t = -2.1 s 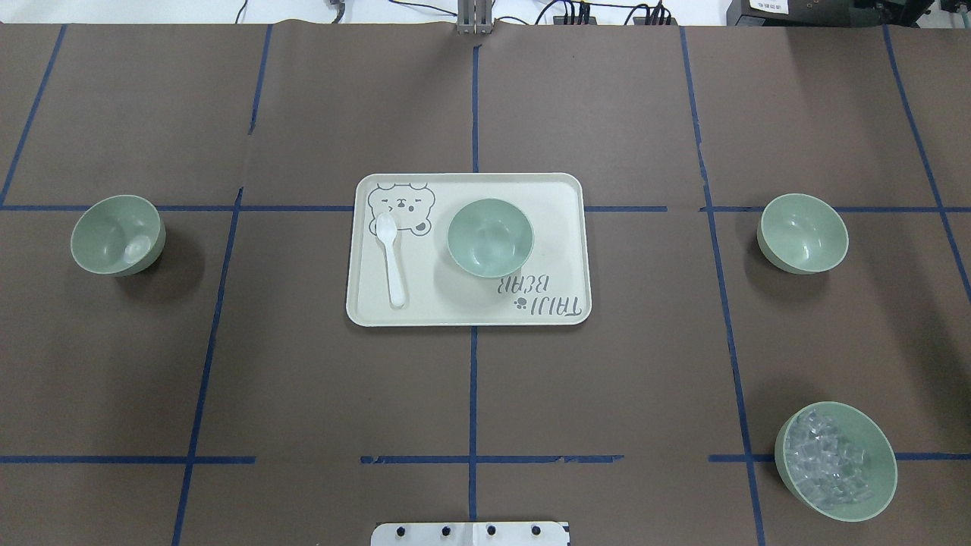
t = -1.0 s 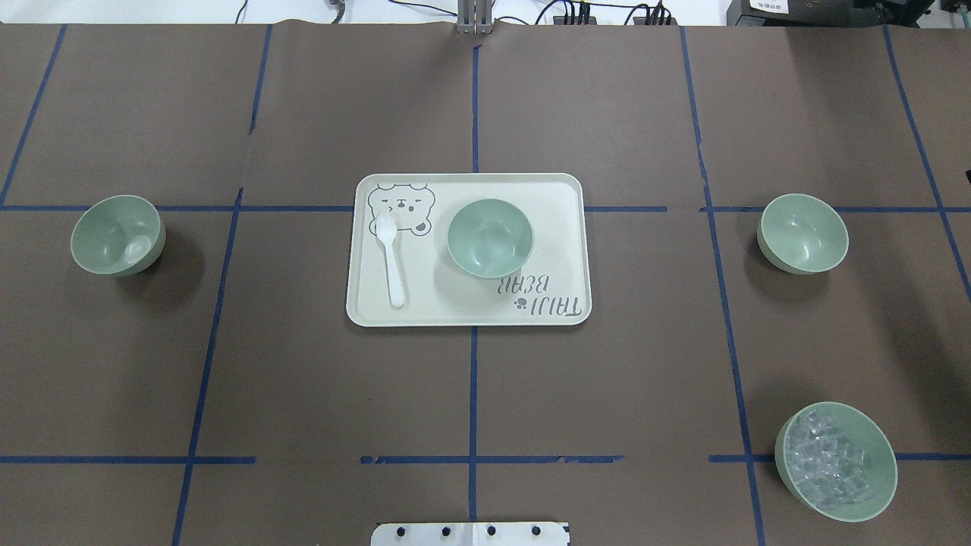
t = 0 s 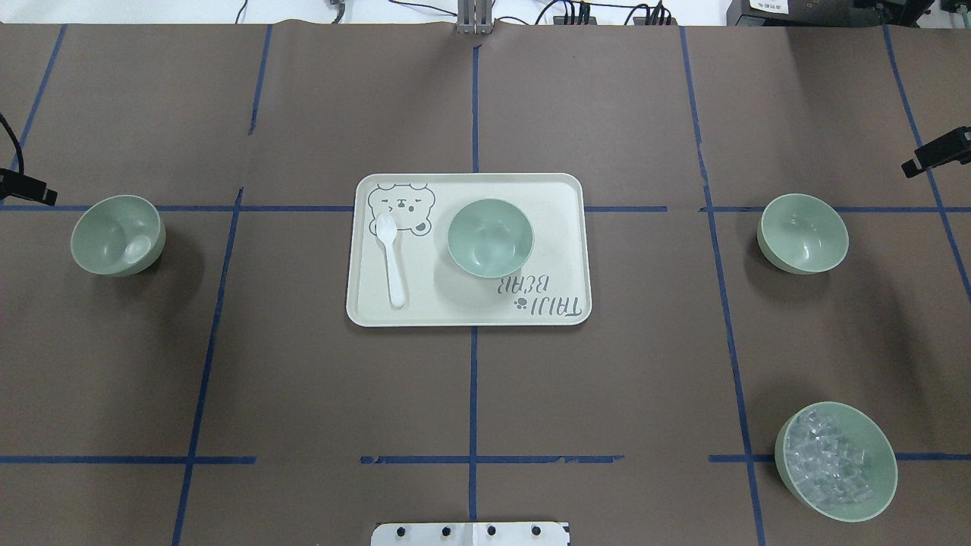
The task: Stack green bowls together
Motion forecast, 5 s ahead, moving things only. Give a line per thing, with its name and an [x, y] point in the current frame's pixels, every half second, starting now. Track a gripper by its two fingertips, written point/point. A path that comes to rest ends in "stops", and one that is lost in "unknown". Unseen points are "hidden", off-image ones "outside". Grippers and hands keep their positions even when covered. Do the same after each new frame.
empty green bowl: [118, 235] [118, 235] [128, 225] [204, 153] [392, 149] [492, 221] [490, 236] stops
robot's left gripper: [5, 189]/[55, 199] [58, 221]/[99, 224] [89, 221]/[91, 221] [158, 157]/[161, 157] [356, 158]/[359, 157] [448, 227]/[450, 227] [448, 245]/[450, 245] [446, 246]/[449, 246] [446, 246]/[449, 245] [446, 247]/[448, 246] [426, 240]/[450, 234]

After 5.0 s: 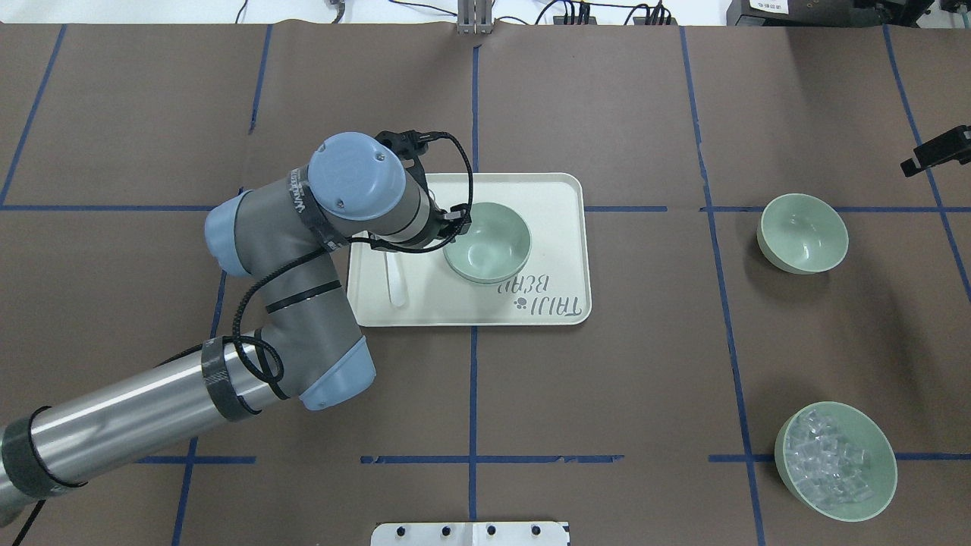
empty green bowl: [803, 234] [803, 234] [803, 234] [803, 234] [803, 234] [803, 234] [800, 234] [766, 220] [685, 186] [559, 199] [497, 216]
robot's left gripper: [426, 240]/[450, 234] [296, 182]/[354, 181] [38, 114]/[97, 133] outside outside outside outside outside outside outside outside
robot's right gripper: [908, 168]/[959, 156] [903, 170]/[953, 158] [877, 172]/[931, 165] [856, 180]/[912, 174] [829, 202]/[882, 193] [810, 232]/[855, 221] [814, 234]/[841, 226] [812, 215]/[814, 215] [720, 173]/[723, 173] [587, 190]/[589, 190] [533, 221]/[536, 221]

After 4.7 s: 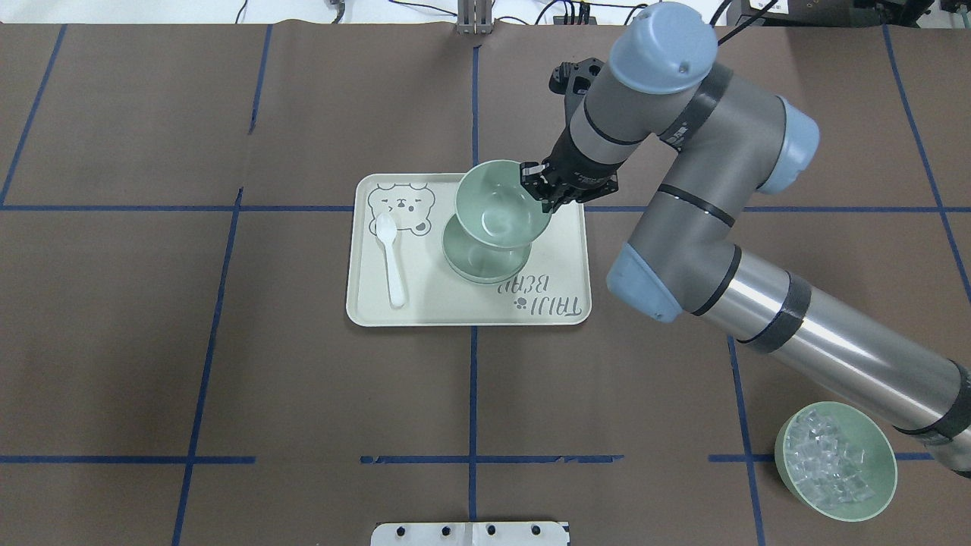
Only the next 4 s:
empty green bowl: [502, 205] [493, 225] [487, 238] stops
robot's right gripper: [550, 204]/[552, 204] [529, 231]/[532, 231] [529, 239]/[533, 239] [514, 228]/[560, 229] [635, 145]/[691, 138] [880, 107]/[932, 87] outside outside outside

